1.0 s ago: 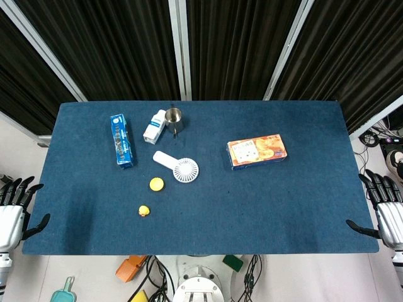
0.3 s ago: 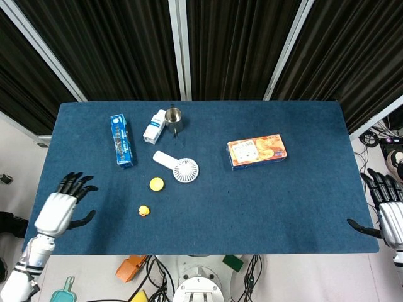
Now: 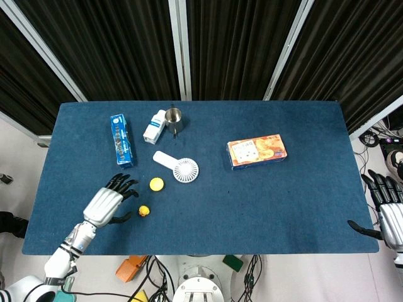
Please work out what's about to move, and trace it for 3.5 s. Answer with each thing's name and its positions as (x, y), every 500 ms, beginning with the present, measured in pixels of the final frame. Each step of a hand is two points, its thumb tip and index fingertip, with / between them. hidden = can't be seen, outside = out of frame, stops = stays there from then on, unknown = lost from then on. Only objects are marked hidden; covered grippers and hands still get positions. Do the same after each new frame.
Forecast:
small yellow toy duck: (144, 211) (144, 211) (144, 211) (148, 199) (158, 185) stops
left robot hand: (132, 213)/(138, 196) (139, 215)/(144, 203) (141, 216)/(145, 204) (146, 205)/(150, 193) (156, 192)/(160, 179) (155, 190)/(158, 177) (148, 185)/(153, 171) (94, 186)/(94, 168)

